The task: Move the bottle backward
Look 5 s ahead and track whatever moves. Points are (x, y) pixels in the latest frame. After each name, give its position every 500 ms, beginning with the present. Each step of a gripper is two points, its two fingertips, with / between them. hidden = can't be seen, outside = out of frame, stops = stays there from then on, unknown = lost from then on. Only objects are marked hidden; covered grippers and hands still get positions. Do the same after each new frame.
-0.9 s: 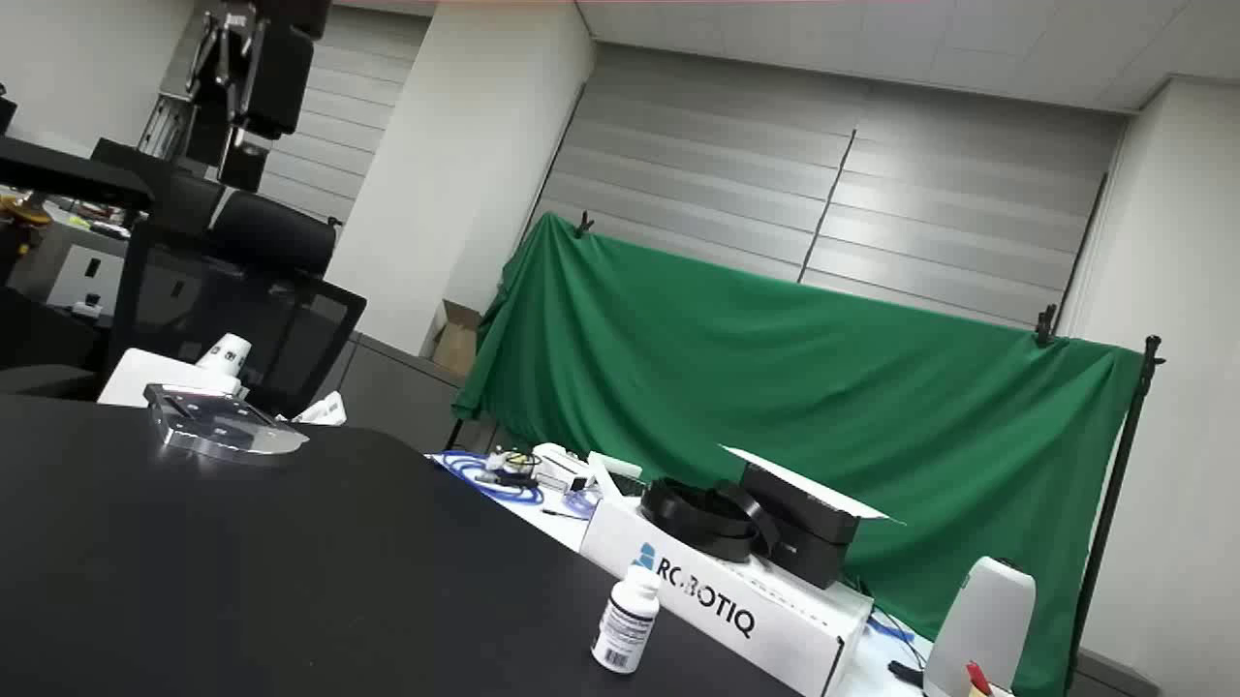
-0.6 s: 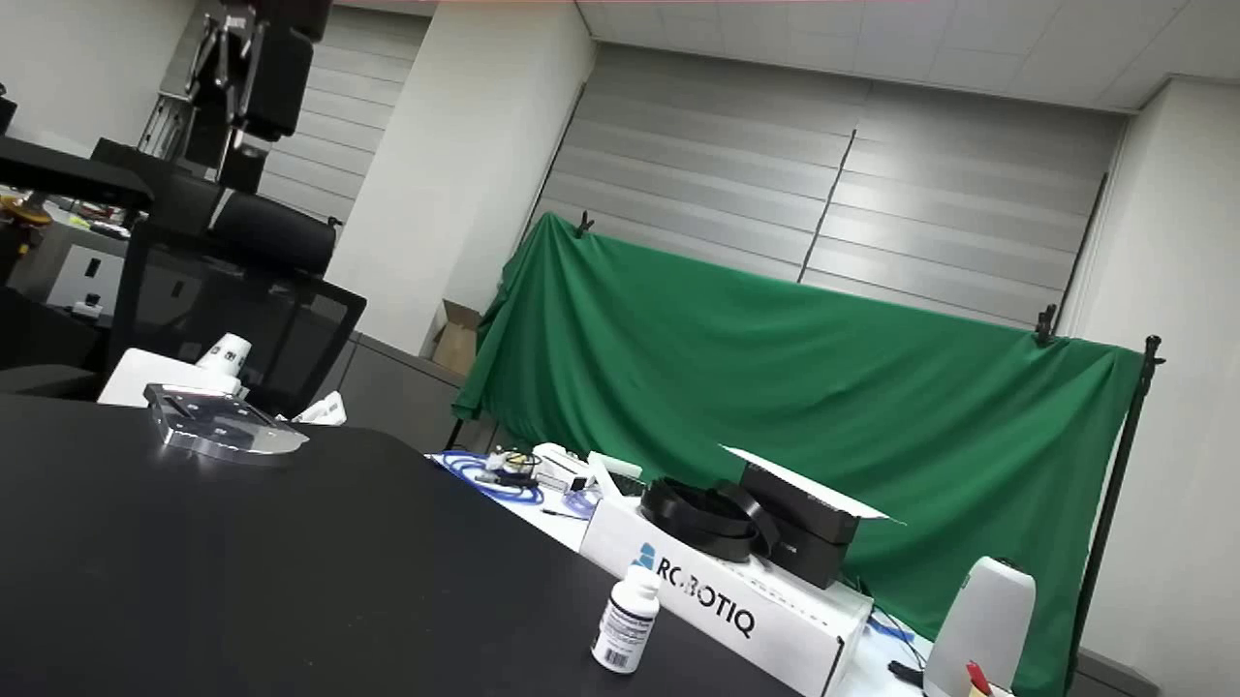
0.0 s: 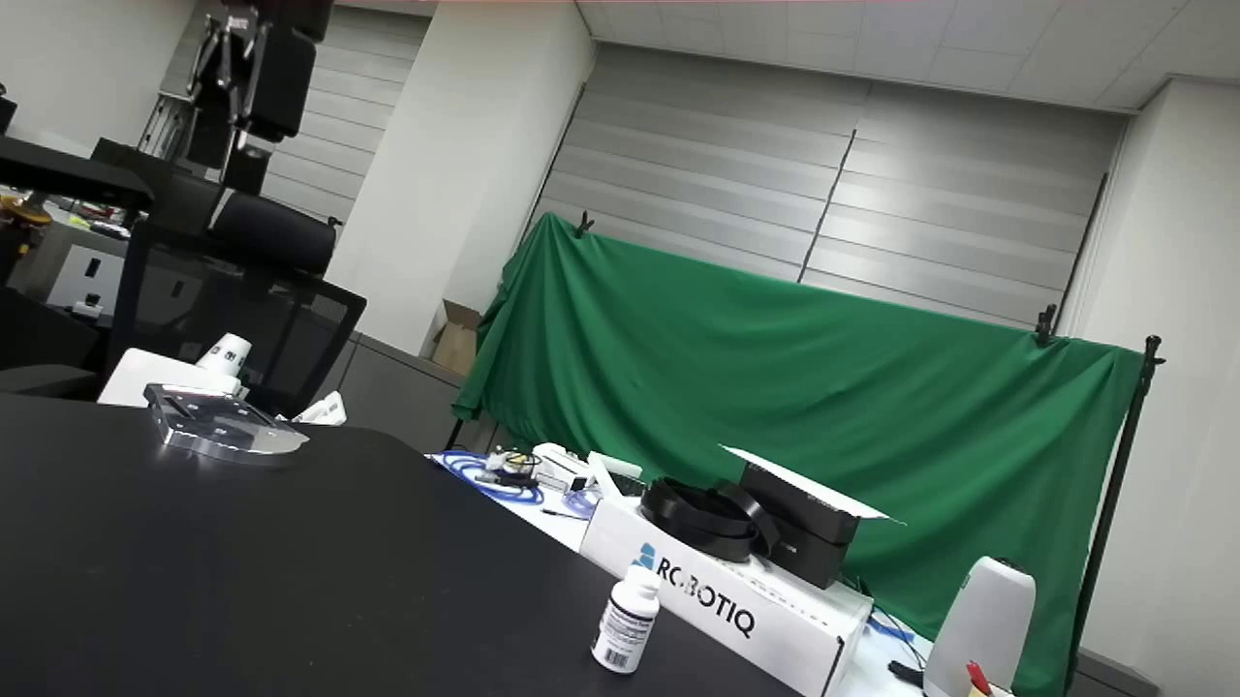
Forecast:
black robot gripper: (201, 163)/(238, 192) (348, 255)/(410, 289) (448, 352)/(515, 389) (534, 402)/(602, 435) (610, 446)/(678, 475) (622, 457)/(690, 487) (637, 496)/(706, 529) (619, 527)/(686, 563) (611, 553)/(672, 588) (624, 570)/(668, 597) (616, 555)/(650, 575)

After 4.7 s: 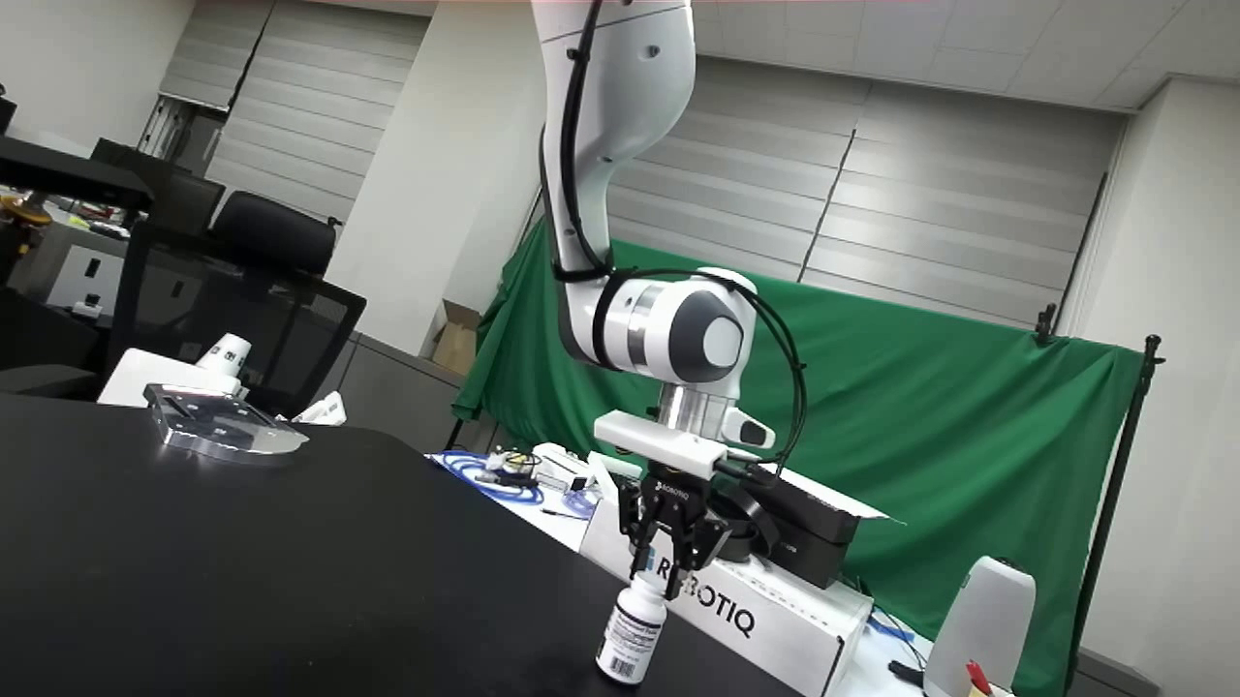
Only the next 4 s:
white pill bottle: (632, 631) (598, 588) (564, 544) (479, 566) (393, 588) (314, 608) (310, 616) (307, 624) (304, 631)
black robot gripper: (634, 577)/(668, 598) (601, 536)/(634, 556) (568, 496)/(599, 513) (490, 509)/(522, 529) (412, 523)/(446, 545) (339, 535)/(375, 559) (344, 520)/(392, 552) (349, 505)/(408, 545) (353, 492)/(422, 538)

